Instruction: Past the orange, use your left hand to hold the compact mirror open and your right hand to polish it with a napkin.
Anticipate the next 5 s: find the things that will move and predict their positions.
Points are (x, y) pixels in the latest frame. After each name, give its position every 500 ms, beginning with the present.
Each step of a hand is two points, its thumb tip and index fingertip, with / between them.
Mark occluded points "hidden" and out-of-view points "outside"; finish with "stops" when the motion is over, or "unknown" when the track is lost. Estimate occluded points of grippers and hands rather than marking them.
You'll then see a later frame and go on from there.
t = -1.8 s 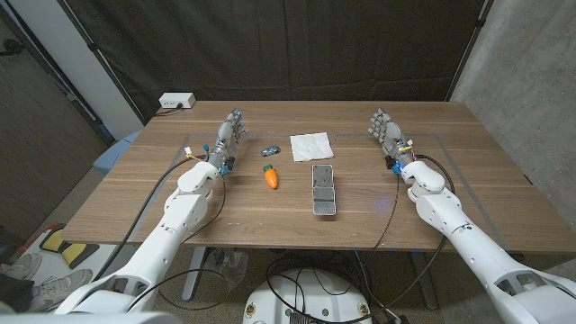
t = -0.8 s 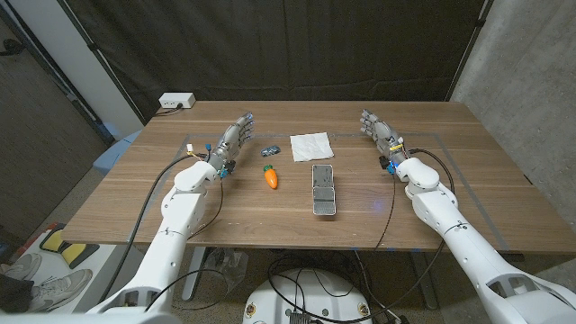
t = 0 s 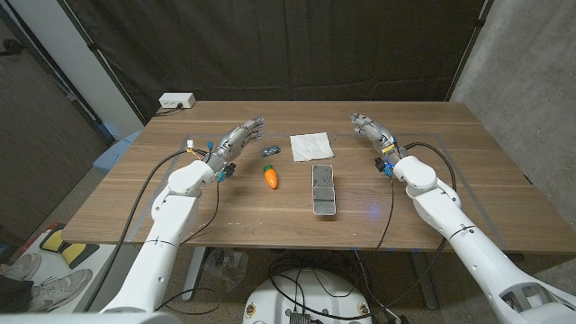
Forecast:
left robot hand: (262, 121)/(262, 116) (272, 126)/(272, 122) (284, 136)/(283, 132) (294, 145)/(295, 145) (298, 152)/(303, 157) (298, 155)/(306, 164) (296, 159)/(301, 172) (297, 166)/(298, 184) (300, 178)/(299, 197) (306, 184)/(308, 201) (313, 184)/(315, 203)
right robot hand: (356, 130)/(352, 114) (350, 129)/(346, 115) (338, 127)/(339, 116) (326, 125)/(331, 116) (320, 126)/(325, 116) (318, 127)/(324, 116) (318, 127)/(324, 116) (318, 127)/(324, 117) (318, 129)/(325, 118) (320, 131)/(327, 120) (325, 132)/(331, 121)

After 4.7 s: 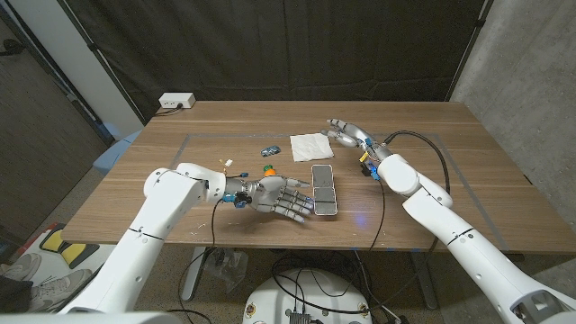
compact mirror: (325, 190) (326, 190) (326, 190) (326, 190) (327, 189) (324, 185) (321, 180) (317, 171) (307, 162) (296, 159) (290, 159)
left robot hand: (310, 184)/(313, 201) (315, 184)/(317, 204) (320, 193)/(318, 209) (324, 197)/(321, 211) (327, 196)/(325, 206) (321, 194)/(323, 200) (319, 189)/(321, 195) (316, 181)/(318, 188) (307, 174)/(308, 181) (296, 170)/(297, 177) (290, 170)/(291, 177)
right robot hand: (321, 131)/(328, 121) (327, 132)/(333, 121) (330, 132)/(336, 120) (331, 132)/(337, 121) (330, 133)/(337, 122) (328, 133)/(336, 122) (326, 132)/(333, 121) (322, 130)/(328, 118) (312, 129)/(318, 116) (302, 130)/(306, 116) (296, 133)/(301, 119)

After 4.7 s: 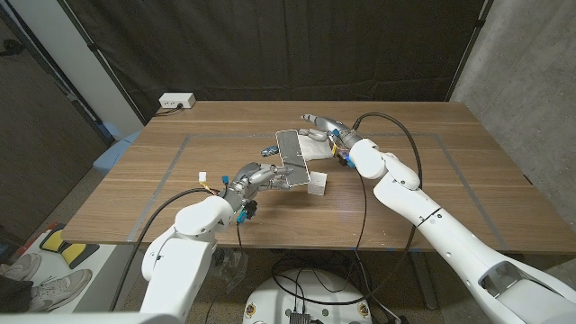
compact mirror: (292, 158) (289, 159) (285, 160) (282, 161) (281, 160) (280, 158) (280, 157) (281, 157) (284, 157) (287, 157) (290, 156)
white napkin: (311, 147) (311, 147) (311, 147) (311, 147) (311, 147) (310, 146) (309, 144) (309, 143) (310, 142) (311, 130) (312, 122)
left robot hand: (292, 169)/(293, 176) (289, 170)/(290, 177) (285, 171)/(286, 178) (282, 171)/(283, 179) (280, 170)/(282, 178) (279, 168)/(281, 176) (279, 167)/(280, 174) (280, 166)/(281, 173) (282, 165)/(283, 173) (285, 165)/(286, 172) (288, 164)/(289, 171)
right robot hand: (298, 131)/(301, 116) (295, 135)/(301, 120) (292, 138)/(301, 124) (292, 142)/(303, 129) (296, 147)/(308, 135) (300, 150)/(309, 138) (304, 149)/(309, 140) (307, 145)/(309, 138) (310, 140)/(310, 134) (312, 128)/(313, 121) (313, 120)/(315, 113)

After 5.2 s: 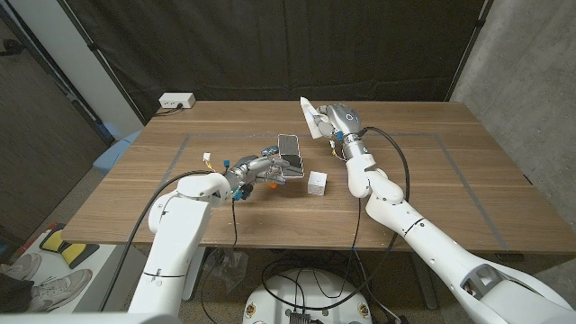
compact mirror: (291, 156) (295, 153) (300, 149) (304, 149) (306, 150) (307, 150) (309, 151) (309, 152) (306, 151) stops
white napkin: (312, 119) (311, 120) (310, 121) (304, 129) (301, 136) (305, 140) (309, 143) (307, 144) (303, 144) (301, 141) (299, 139)
left robot hand: (289, 164)/(290, 171) (293, 160)/(294, 168) (298, 157)/(299, 165) stops
right robot hand: (314, 118)/(316, 111) (313, 121)/(315, 113) (312, 123)/(314, 115) (306, 131)/(309, 121) (304, 137)/(305, 128) (309, 141)/(310, 132) (313, 144)/(315, 135) (311, 145)/(312, 136) (307, 145)/(307, 136) (304, 142)/(305, 133) (302, 141)/(303, 132)

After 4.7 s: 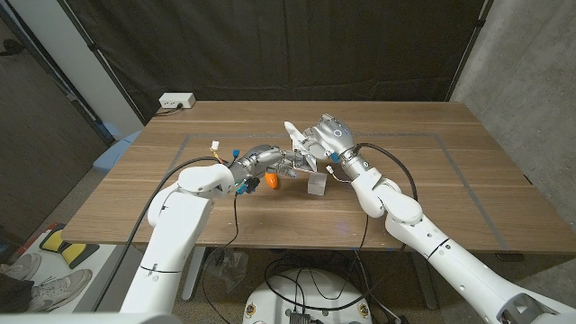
compact mirror: (304, 149) (304, 149) (304, 149) (304, 151) (304, 153) (308, 157) (310, 163) (311, 170) (311, 178) (312, 180) (313, 182)
white napkin: (300, 140) (298, 139) (297, 139) (302, 126) (314, 110) (333, 103) (343, 105) (348, 112) (353, 119) (354, 122) (354, 124)
left robot hand: (302, 157)/(303, 165) (302, 157)/(303, 164) (302, 156)/(303, 164) (301, 156)/(303, 164) (301, 159)/(302, 167) (304, 162)/(305, 170) (305, 167)/(306, 175) (306, 174)/(305, 181) (307, 180)/(304, 187) (307, 183)/(305, 189) (308, 185)/(305, 191)
right robot hand: (303, 141)/(304, 132) (301, 140)/(303, 131) (299, 140)/(302, 131) (304, 129)/(307, 120) (318, 116)/(320, 106) (335, 108)/(338, 99) (344, 109)/(348, 100) (349, 116)/(353, 107) (354, 122)/(358, 114) (355, 125)/(359, 117) (355, 127)/(358, 120)

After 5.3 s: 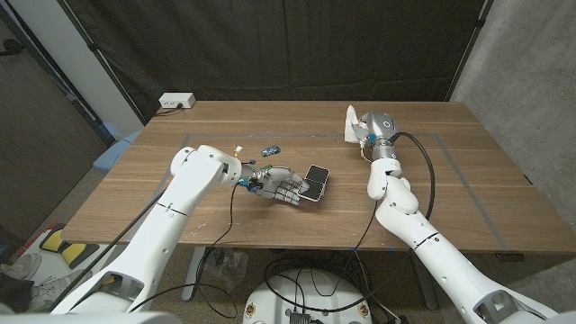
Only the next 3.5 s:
white napkin: (354, 126) (354, 131) (354, 136) (350, 148) (349, 153) stops
left robot hand: (309, 186)/(305, 192) (308, 184)/(305, 192) (309, 182)/(305, 192) (314, 177)/(304, 190) (315, 171)/(302, 186) (313, 160)/(298, 172) (305, 144)/(292, 151) (293, 130)/(282, 130)
right robot hand: (355, 129)/(358, 121) (355, 132)/(358, 125) (353, 136)/(357, 129) (348, 140)/(353, 133) (342, 138)/(351, 132) (337, 134)/(352, 125) (334, 127)/(349, 119) (334, 115)/(346, 113)

